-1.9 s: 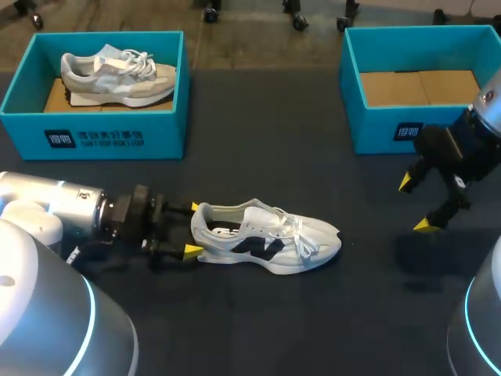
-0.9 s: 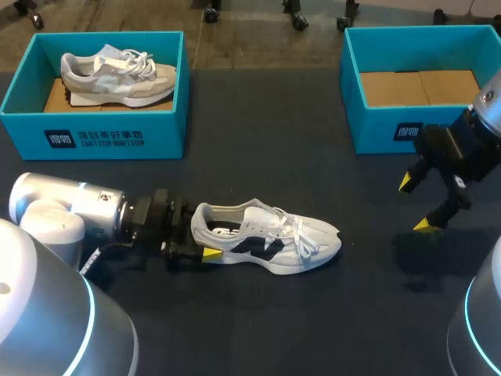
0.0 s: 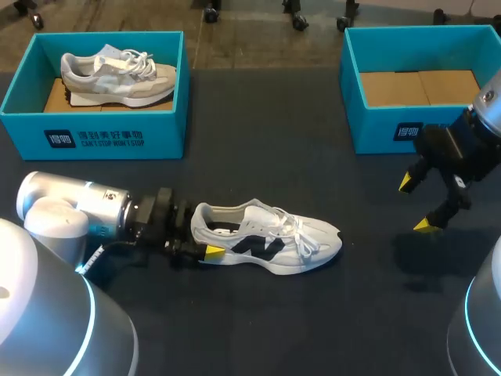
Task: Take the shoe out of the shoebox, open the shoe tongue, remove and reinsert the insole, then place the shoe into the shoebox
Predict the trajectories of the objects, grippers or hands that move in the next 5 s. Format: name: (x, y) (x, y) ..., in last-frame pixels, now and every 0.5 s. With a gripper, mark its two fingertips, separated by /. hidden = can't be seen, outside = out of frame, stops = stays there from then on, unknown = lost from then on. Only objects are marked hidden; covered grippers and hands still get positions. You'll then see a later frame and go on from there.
robot's right gripper: (418, 230)/(405, 194) (388, 216)/(389, 182) (331, 216)/(355, 188) (312, 210)/(348, 189) (279, 210)/(325, 201) (257, 207)/(303, 204) (240, 210)/(284, 204) (234, 222)/(276, 212) (236, 227)/(272, 215) (248, 226)/(263, 220) (256, 218)/(257, 218)

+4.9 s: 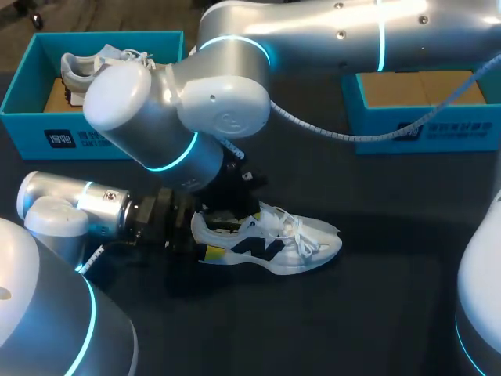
robot's right gripper: (256, 219)/(257, 219) (249, 220)/(266, 214) (244, 228)/(265, 221) (251, 229)/(271, 223) (265, 225)/(267, 224) (276, 217)/(277, 217) (300, 216)/(301, 215) (316, 227)/(317, 227) (322, 237)/(336, 237) (320, 219)/(338, 219) (293, 192)/(302, 188)

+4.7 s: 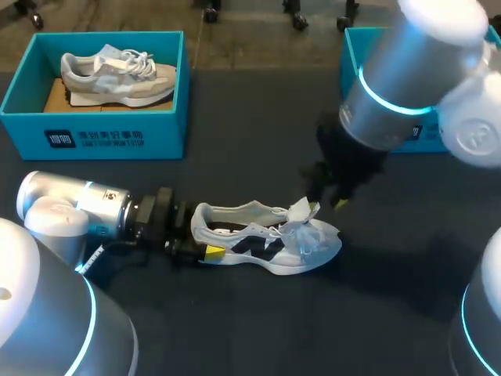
robot's right gripper: (311, 207)/(330, 206) (279, 191)/(279, 191) (249, 202)/(249, 202) (245, 210)/(245, 210) (236, 214)/(236, 214) (234, 221)/(234, 221) (249, 226)/(249, 226) (263, 230)/(263, 229) (262, 239)/(266, 225) (258, 248)/(263, 233) (260, 247)/(260, 245)

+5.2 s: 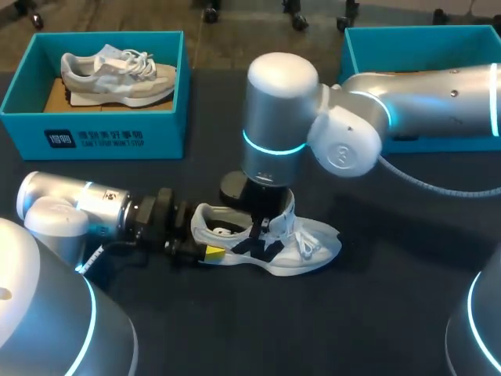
black insole: (260, 237) (260, 235) (261, 233) (260, 230) (257, 226) (252, 224) (247, 222) (247, 222) (247, 222) (247, 222) (243, 220)
robot's right gripper: (259, 245)/(259, 244) (263, 236)/(263, 235) (268, 229)/(268, 228) (267, 222)/(267, 222) (268, 221)/(268, 220) (256, 216)/(256, 215) (248, 221)/(247, 202) (243, 221)/(245, 196) (235, 220)/(239, 203) (232, 223)/(236, 210) (227, 220)/(229, 215)

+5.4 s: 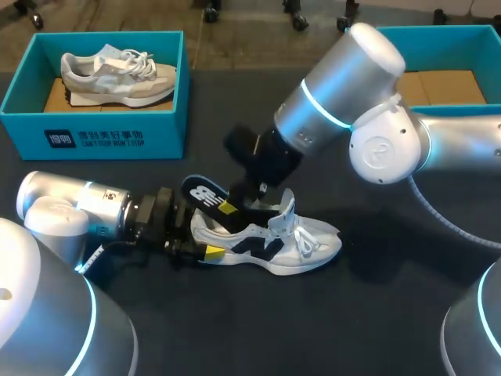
black insole: (239, 217) (240, 195) (241, 174) (246, 149) (253, 122) (278, 121) (302, 124) (320, 112) (342, 115) (359, 123) (361, 128)
robot's right gripper: (223, 212)/(224, 211) (222, 203)/(223, 202) (214, 171)/(214, 170) (236, 149)/(236, 148) (237, 108)/(237, 107) (264, 104)/(264, 103) (292, 108)/(292, 107) (306, 94)/(306, 93) (341, 94)/(341, 94) (355, 107)/(355, 106) (357, 112)/(357, 111)

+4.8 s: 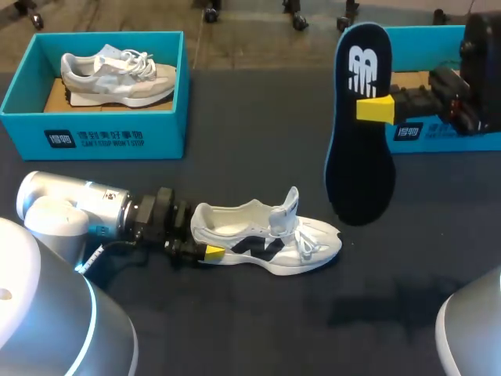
robot's left gripper: (228, 224)/(224, 251) (228, 224)/(224, 251) (226, 221)/(220, 253) (211, 218)/(203, 251) (203, 215)/(193, 249) (197, 215)/(188, 250) (193, 212)/(182, 248) (199, 213)/(187, 249) (203, 210)/(194, 247) (204, 210)/(195, 247) (214, 200)/(205, 238)

